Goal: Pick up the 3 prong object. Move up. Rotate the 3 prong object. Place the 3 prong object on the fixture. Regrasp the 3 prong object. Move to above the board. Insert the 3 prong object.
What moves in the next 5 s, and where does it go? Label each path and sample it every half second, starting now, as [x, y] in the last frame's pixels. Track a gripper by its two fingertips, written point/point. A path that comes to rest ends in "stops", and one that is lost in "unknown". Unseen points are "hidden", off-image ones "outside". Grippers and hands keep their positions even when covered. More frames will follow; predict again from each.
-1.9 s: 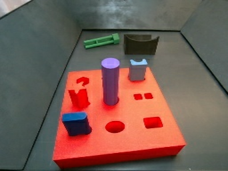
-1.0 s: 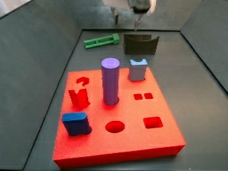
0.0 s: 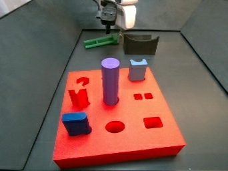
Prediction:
green three-prong object: [102, 41] [102, 41] [102, 41] [102, 41] [100, 39] [99, 32] [89, 21] [87, 19] [88, 18] [92, 17] [97, 17]
gripper: [120, 42]/[109, 35] [117, 43]/[109, 36] [117, 44]/[112, 40] [116, 44]/[112, 41] [115, 44]/[111, 40] [115, 35]/[112, 32] [106, 25]/[103, 22] [104, 24]/[103, 21] [103, 25]/[105, 22] [101, 24]/[106, 22] [100, 24]/[107, 22]

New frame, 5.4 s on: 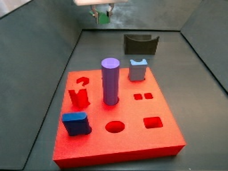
green three-prong object: [100, 17] [103, 16] [103, 22] [103, 31] [103, 36] stops
gripper: [99, 24]/[108, 22] [99, 23]/[108, 23] [99, 27]/[108, 27] [99, 38]/[108, 39] [95, 42]/[113, 42] [94, 30]/[114, 30] [93, 18]/[114, 17] [94, 22]/[113, 19] [95, 23]/[111, 18] [99, 24]/[108, 18] [102, 24]/[104, 17]

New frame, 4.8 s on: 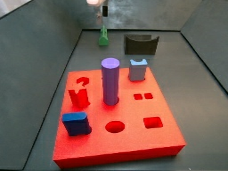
green three-prong object: [103, 37] [103, 37] [103, 37] [103, 37] [103, 37] [103, 37] [103, 37] [103, 37] [104, 37] [104, 26] [104, 17]
gripper: [101, 24]/[106, 17] [104, 24]/[102, 17] [108, 24]/[99, 18] [111, 23]/[96, 18] [113, 22]/[94, 19] [114, 21]/[93, 20] [113, 29]/[93, 29] [113, 40]/[94, 39] [108, 44]/[100, 44] [108, 34]/[99, 34] [108, 25]/[99, 25]

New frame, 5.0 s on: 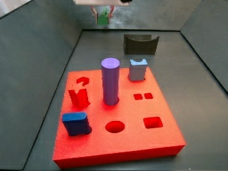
green three-prong object: [104, 17] [103, 4] [106, 0] [118, 1] [132, 2] [142, 3] [145, 4] [143, 7] [143, 11] [142, 23] [142, 31]
gripper: [108, 25]/[99, 25] [108, 9]/[98, 9] [112, 1]/[102, 1] [126, 4]/[115, 5] [138, 6]/[127, 8] [149, 7]/[137, 9] [153, 7]/[141, 8] [153, 7]/[141, 7] [153, 8]/[141, 7] [150, 26]/[139, 25] [150, 31]/[139, 31]

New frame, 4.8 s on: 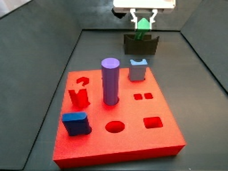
green three-prong object: [142, 31] [142, 31] [143, 37] stops
gripper: [150, 31]/[139, 31] [150, 31]/[139, 31] [159, 25]/[134, 25] [164, 2]/[137, 2] outside outside outside outside outside outside outside

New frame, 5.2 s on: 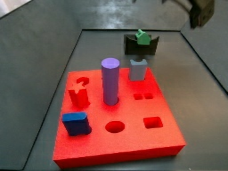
green three-prong object: [143, 37] [143, 37] [143, 37] [144, 32] [144, 15] [140, 0] [129, 0] [118, 0] [113, 1] [108, 2] [103, 5]
gripper: [161, 4]/[135, 3] [157, 23]/[133, 24] [154, 39]/[132, 39] [149, 37]/[139, 36] [150, 18]/[140, 16] outside outside outside outside outside outside

